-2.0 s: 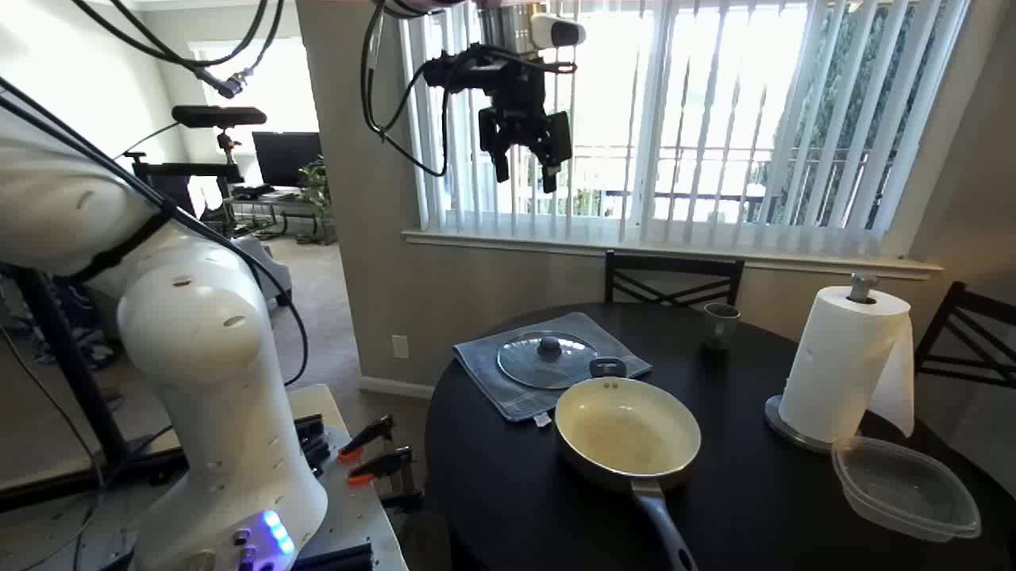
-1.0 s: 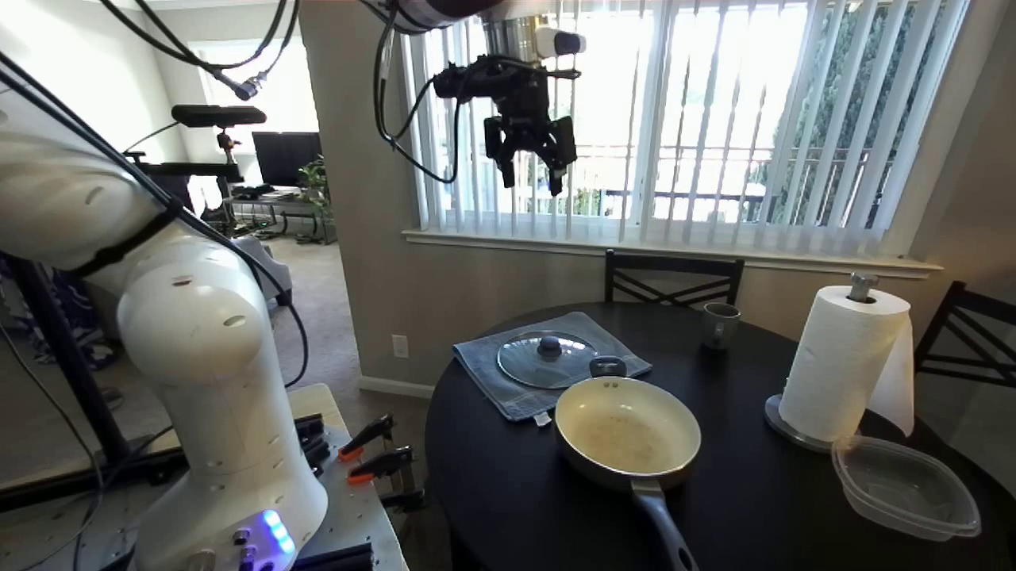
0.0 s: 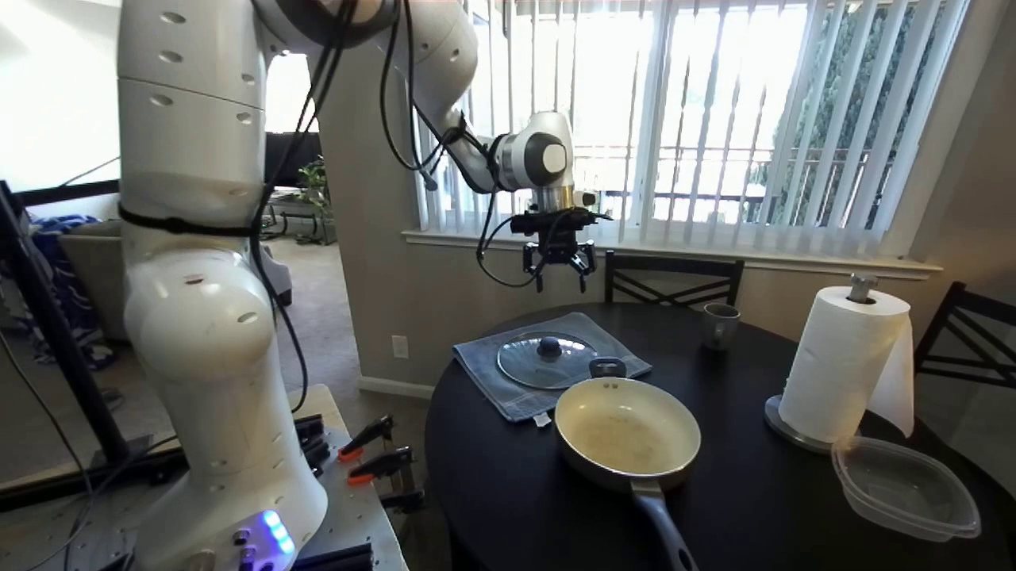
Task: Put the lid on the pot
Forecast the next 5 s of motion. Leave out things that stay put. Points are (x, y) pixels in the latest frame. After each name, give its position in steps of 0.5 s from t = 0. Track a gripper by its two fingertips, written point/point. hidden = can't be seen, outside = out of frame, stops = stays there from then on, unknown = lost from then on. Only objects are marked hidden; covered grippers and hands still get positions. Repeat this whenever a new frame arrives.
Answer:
gripper: (582, 291)/(542, 291) (582, 307)/(545, 309) (582, 308)/(545, 310) (570, 314)/(533, 316) (555, 333)/(522, 335) (564, 337)/(530, 338) (561, 347)/(528, 347) (563, 349)/(531, 348) (566, 350)/(537, 350) stops

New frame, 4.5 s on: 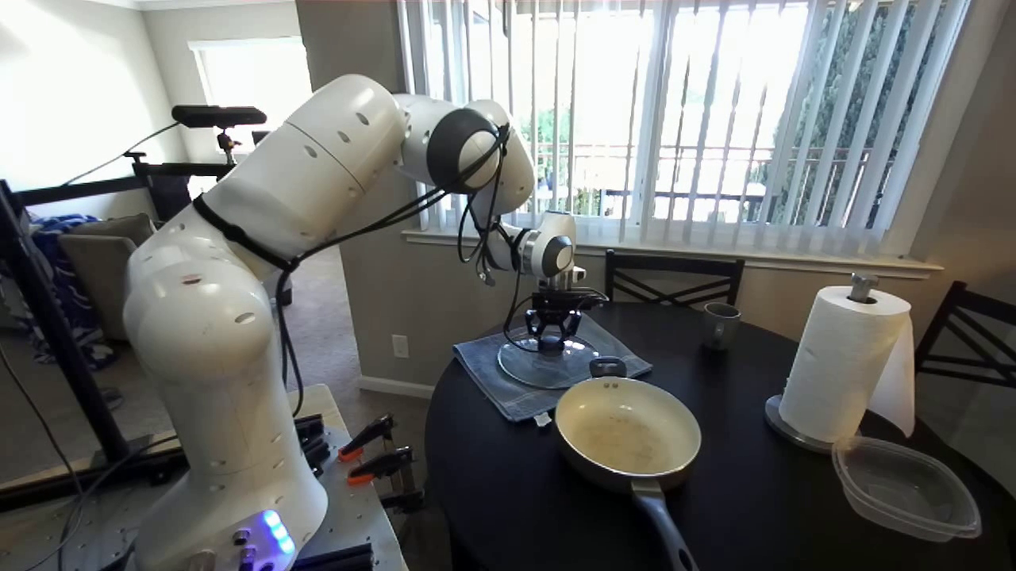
glass lid with black knob: (549, 358) (551, 348) (553, 338) (554, 335) (553, 345) (559, 356) (579, 371) (601, 394) (618, 408) stops
gripper: (562, 350)/(541, 349) (562, 343)/(541, 343) (562, 317)/(541, 318) (569, 326)/(547, 325) (570, 338)/(547, 334) (567, 348)/(545, 337) (596, 362)/(573, 350) (614, 384)/(590, 372) (630, 401)/(607, 389) stops

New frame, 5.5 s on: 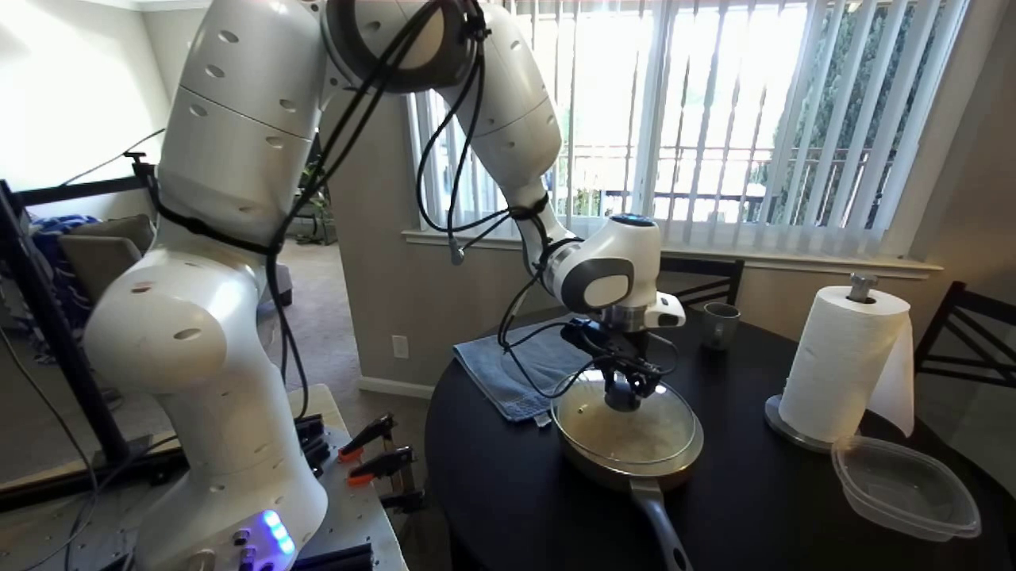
gripper: (634, 405)/(612, 391) (630, 408)/(607, 395) (628, 407)/(606, 392) (632, 407)/(611, 391) (620, 412)/(600, 395) (630, 408)/(609, 391) (643, 403)/(623, 388) (642, 412)/(622, 397) (649, 407)/(629, 393) (646, 401)/(614, 378) (632, 392)/(600, 370)

